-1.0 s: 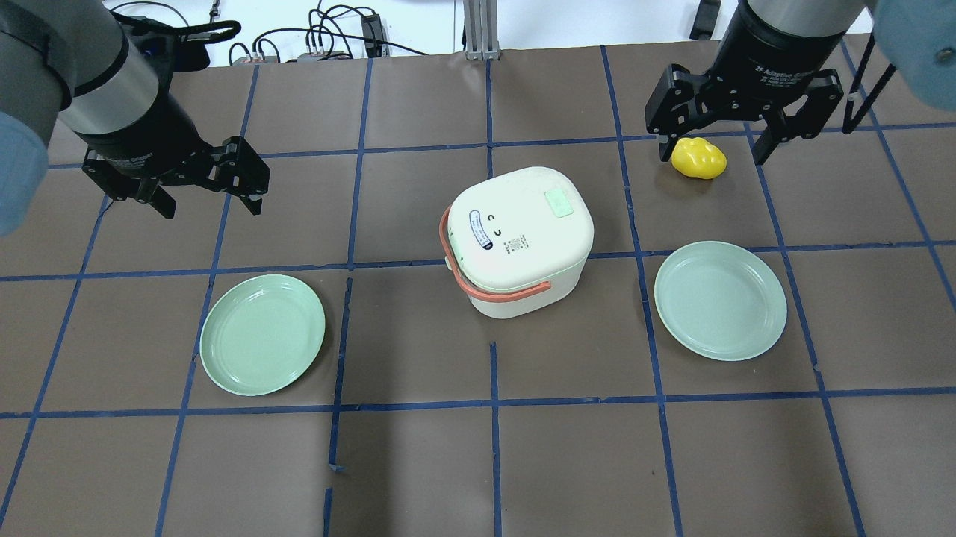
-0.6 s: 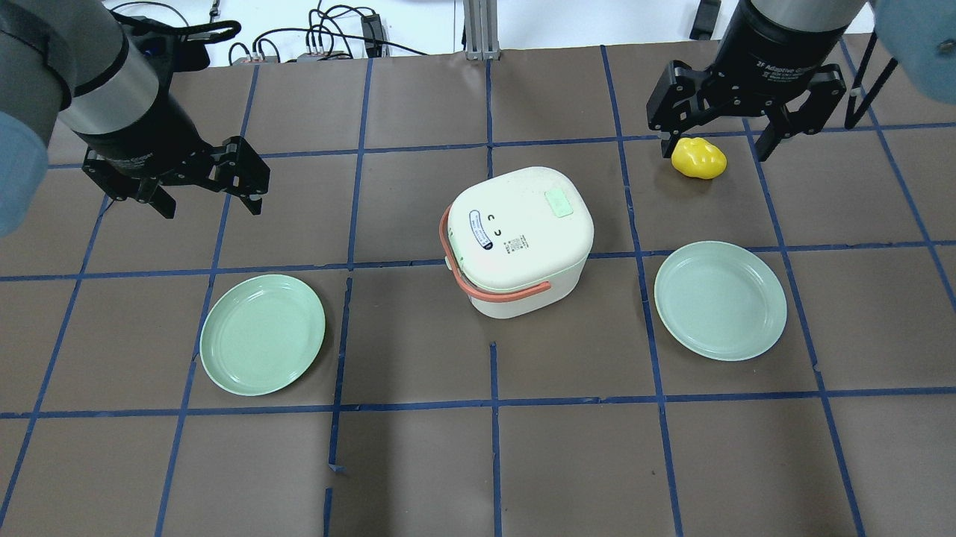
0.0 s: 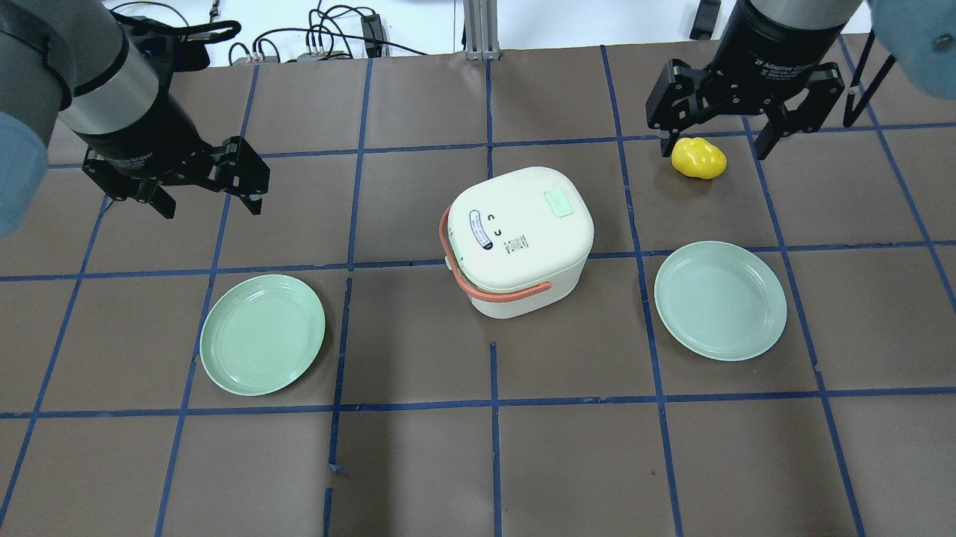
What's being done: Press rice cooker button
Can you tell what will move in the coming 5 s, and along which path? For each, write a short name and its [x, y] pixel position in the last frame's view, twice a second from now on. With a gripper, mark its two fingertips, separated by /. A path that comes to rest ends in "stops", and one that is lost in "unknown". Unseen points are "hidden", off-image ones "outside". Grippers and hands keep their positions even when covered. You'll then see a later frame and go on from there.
robot's right gripper: [668, 151]/[755, 153] [659, 155]/[739, 158] [646, 162]/[656, 163] [602, 166]/[602, 166] [593, 170]/[593, 170] [582, 178]/[582, 178] [578, 188]/[578, 188] [565, 192]/[565, 192] [564, 199]/[564, 199] [563, 203]/[563, 203] [559, 205]/[559, 205]

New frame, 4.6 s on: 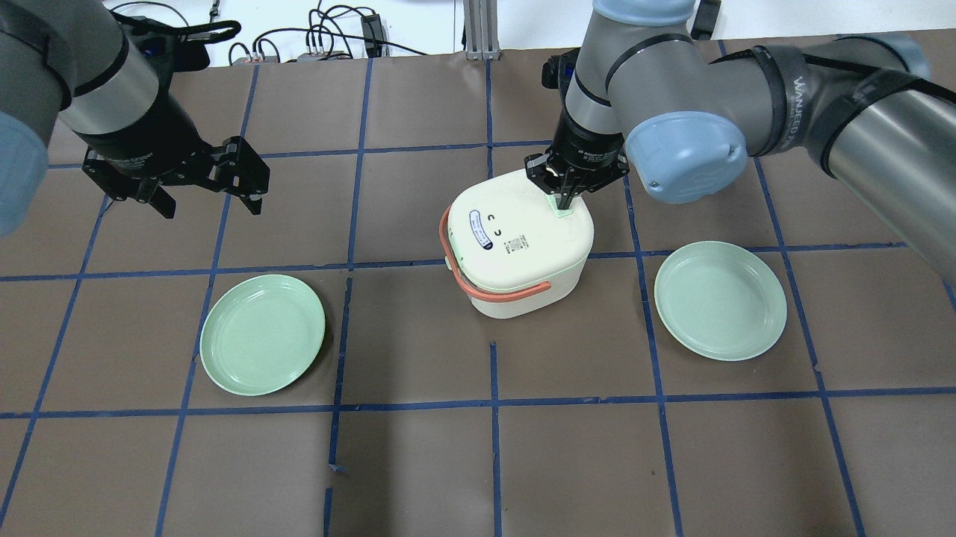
white rice cooker lid: [520, 228] [520, 228] [520, 228] [517, 220] [500, 206] [463, 206] stops
robot's right gripper: [563, 203]/[563, 203] [558, 205]/[559, 205] [557, 199]/[560, 199] [544, 187]/[583, 185] [546, 146]/[618, 144] [597, 108]/[678, 108] [635, 122]/[717, 125] [637, 133]/[718, 135] [640, 139]/[720, 141] [643, 150]/[722, 152] [657, 145]/[736, 149]

